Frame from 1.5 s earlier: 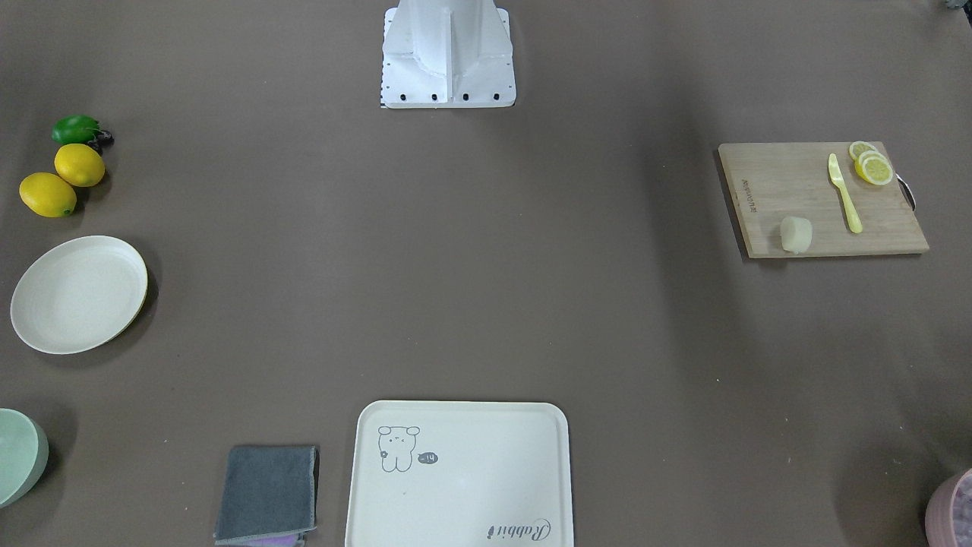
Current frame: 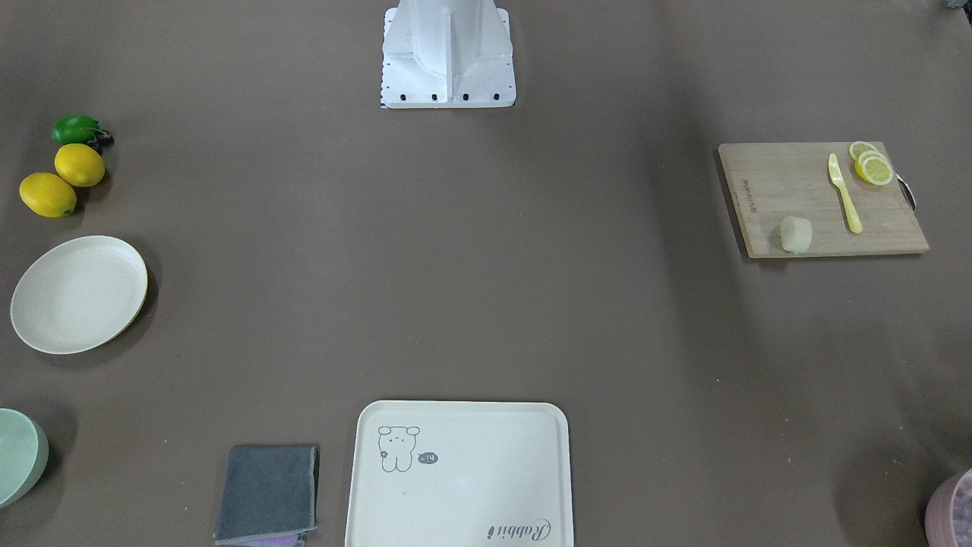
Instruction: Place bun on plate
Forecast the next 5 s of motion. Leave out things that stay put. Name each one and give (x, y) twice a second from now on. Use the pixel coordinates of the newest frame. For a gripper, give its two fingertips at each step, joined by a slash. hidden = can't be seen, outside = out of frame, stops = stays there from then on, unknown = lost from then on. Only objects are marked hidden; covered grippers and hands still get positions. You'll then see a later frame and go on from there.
round white plate: (79, 295) (79, 295) (79, 295) (79, 295) (79, 295) (82, 292) (90, 285) (133, 281) (214, 281) (294, 277) (371, 265)
robot's left gripper: outside outside outside outside outside outside outside outside outside outside outside/(952, 212)
robot's right gripper: outside outside outside outside (35, 287)/outside (54, 281)/(3, 293) (39, 291)/(31, 293) (48, 289)/(45, 290) (107, 296)/(105, 296) (255, 276)/(253, 277) (362, 258)/(360, 259)

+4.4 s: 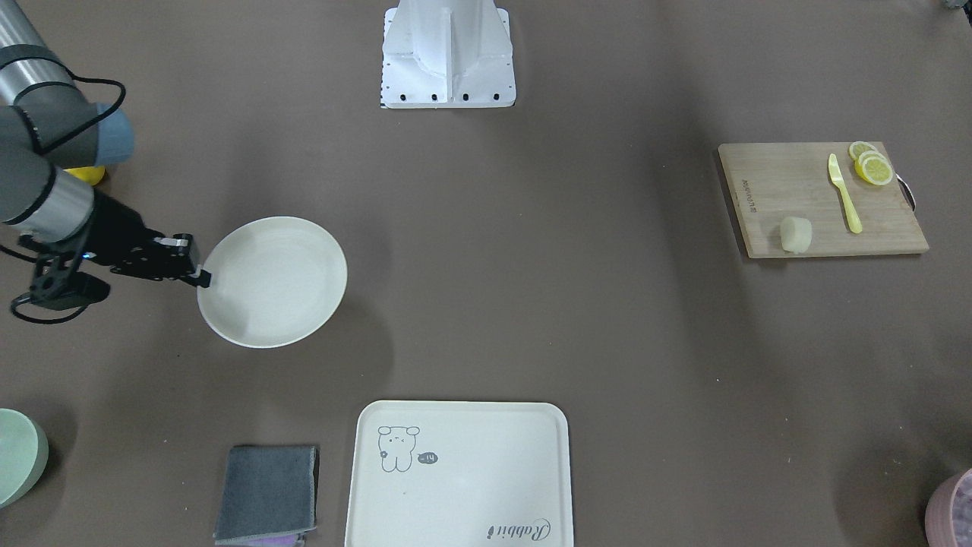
round white plate: (272, 281) (348, 269) (425, 256) (462, 247) (467, 239) (472, 232) stops
small pale bun: (796, 234) (796, 234) (796, 234) (796, 234) (796, 234) (796, 234) (796, 234) (796, 234) (793, 233) (789, 231) (718, 237)
robot's left gripper: outside outside (945, 234)/(895, 227) (880, 245)/(830, 235) (855, 246)/(805, 235) (833, 245)/(782, 235) (828, 233)/(779, 223) (814, 233)/(773, 224) (806, 238)/(779, 231) (789, 232)/(782, 230) (757, 244)/(751, 242)
robot's right gripper: (210, 282)/(208, 283) (338, 263)/(336, 264) (399, 246)/(396, 247) (417, 229)/(415, 229) (419, 225)/(415, 225) (430, 226)/(390, 230) (419, 232)/(370, 237) (413, 237)/(363, 242) (412, 235)/(362, 240) (402, 238)/(351, 242) (357, 229)/(302, 227)

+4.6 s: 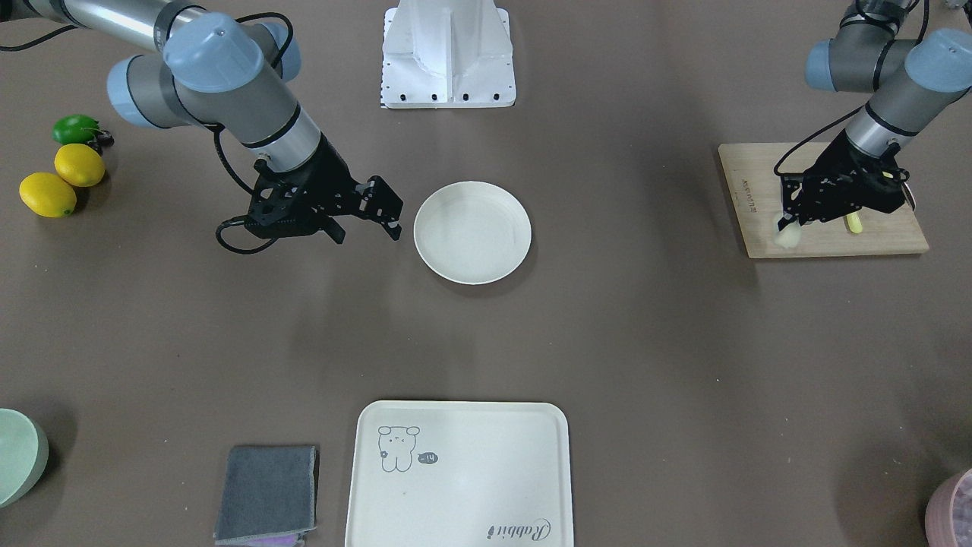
small pale bun: (788, 231) (695, 239) (602, 243) (510, 214) (497, 215) (484, 216) (471, 217) stops
robot's left gripper: (786, 232)/(780, 230) (730, 248)/(726, 246) (598, 243)/(594, 242) (510, 211)/(504, 211) (485, 195)/(471, 194) (484, 206)/(469, 205) (480, 217)/(463, 216) (492, 220)/(450, 218) (511, 223)/(458, 220) (605, 266)/(547, 267) (744, 302)/(685, 312)
robot's right gripper: (395, 236)/(343, 240) (338, 228)/(282, 225) (246, 222)/(187, 221) (206, 222)/(145, 222) (184, 225)/(123, 225) (182, 221)/(121, 221) (183, 220)/(123, 220) (184, 221)/(123, 221) (175, 222)/(115, 221) (111, 216)/(48, 219) outside

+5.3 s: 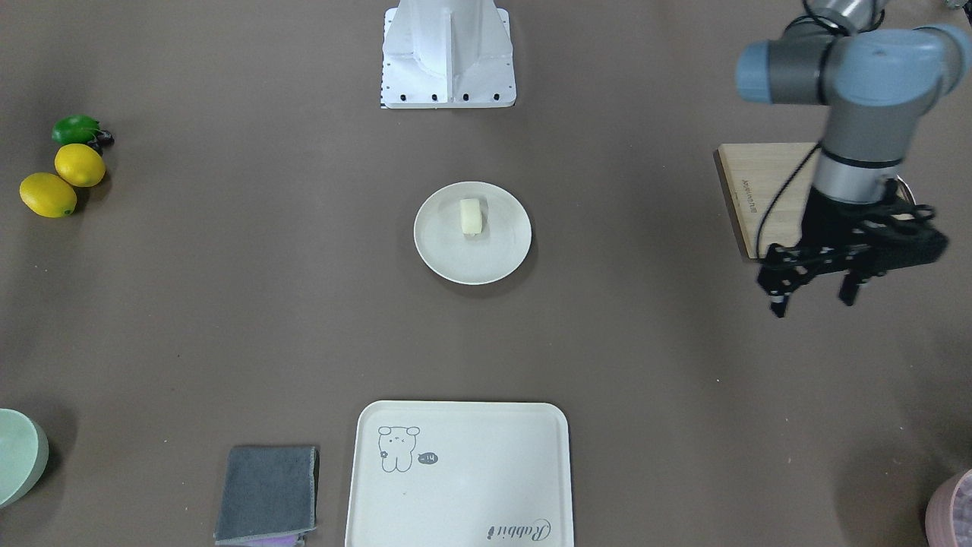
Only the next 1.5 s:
robot's left gripper: (885, 299)/(818, 308) outside outside outside

